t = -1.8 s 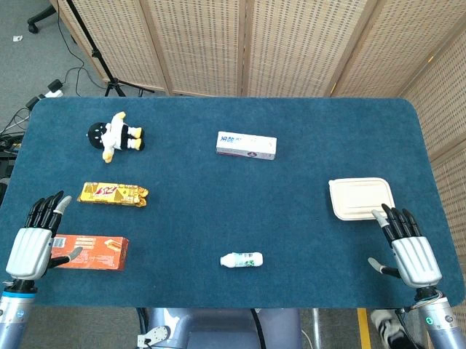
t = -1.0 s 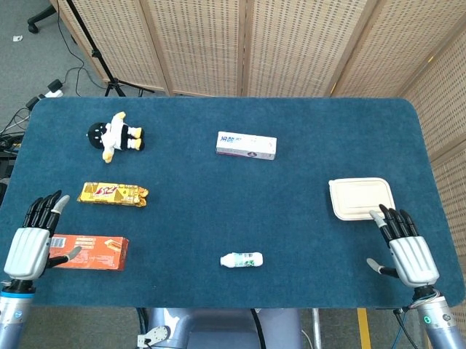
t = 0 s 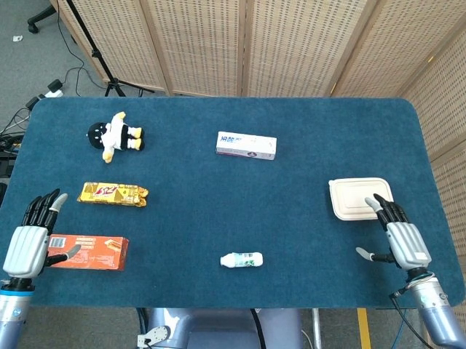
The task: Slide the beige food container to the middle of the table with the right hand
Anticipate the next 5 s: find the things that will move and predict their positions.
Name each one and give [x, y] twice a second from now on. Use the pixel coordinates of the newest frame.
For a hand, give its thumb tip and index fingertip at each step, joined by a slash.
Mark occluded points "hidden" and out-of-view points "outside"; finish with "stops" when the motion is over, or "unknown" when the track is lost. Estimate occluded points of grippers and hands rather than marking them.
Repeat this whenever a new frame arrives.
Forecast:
beige food container: [362, 198] [362, 198] [362, 198] [362, 198] [362, 198] [360, 199] [354, 202] [345, 204] [336, 205] [327, 208] [323, 209]
right robot hand: [357, 249]/[366, 198] [345, 238]/[357, 190] [353, 220]/[366, 179] [366, 208]/[381, 173] [371, 206]/[387, 174] [368, 211]/[382, 179] [360, 215]/[371, 183] [351, 218]/[362, 185] [345, 222]/[355, 188] [335, 225]/[345, 190] [332, 228]/[343, 193]

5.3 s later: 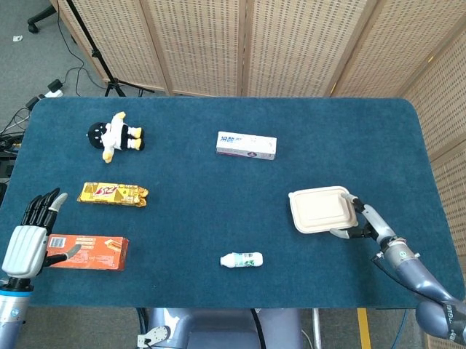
beige food container: [323, 209] [316, 207] [301, 208] [290, 210] [276, 212] [265, 214] [257, 217] [251, 220] [248, 222] stops
right robot hand: [331, 230]/[342, 195] [324, 236]/[333, 200] [311, 239]/[320, 202] [301, 242]/[310, 203] [288, 247]/[296, 207] [278, 250]/[285, 209] [270, 253]/[276, 211] [267, 254]/[273, 211] [268, 253]/[273, 210] [302, 242]/[309, 197] [337, 244]/[342, 195]

